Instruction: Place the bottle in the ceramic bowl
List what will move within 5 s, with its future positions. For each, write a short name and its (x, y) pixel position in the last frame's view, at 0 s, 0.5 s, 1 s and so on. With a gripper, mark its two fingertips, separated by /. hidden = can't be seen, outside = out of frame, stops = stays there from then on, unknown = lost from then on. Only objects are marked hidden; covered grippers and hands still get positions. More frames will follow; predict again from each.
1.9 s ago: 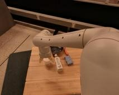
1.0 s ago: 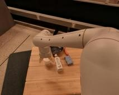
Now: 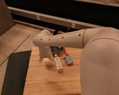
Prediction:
robot's right gripper: (41, 62)/(53, 61) (41, 62)/(53, 61) (43, 60)/(54, 58) (45, 53)/(56, 51) (53, 53)/(64, 53) (56, 54)/(67, 54) (56, 55)/(66, 55) (56, 56)/(66, 56) (55, 59)/(65, 59) (54, 61)/(63, 59) (54, 63)/(63, 61)

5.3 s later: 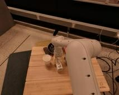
white plastic bottle: (59, 63) (58, 61) (57, 59) (59, 53) (61, 51) (61, 48) (62, 43) (61, 40) (59, 41) (57, 43) (56, 45)
robot's right gripper: (56, 62)/(61, 61) (57, 61)/(57, 60) (56, 58)/(56, 58) (60, 51)/(61, 51) (60, 51)/(61, 51) (61, 46)/(62, 46) (61, 42)/(62, 41) (60, 38)/(60, 38) (58, 40)/(58, 40) (55, 42)/(56, 42) (54, 44)/(56, 44)

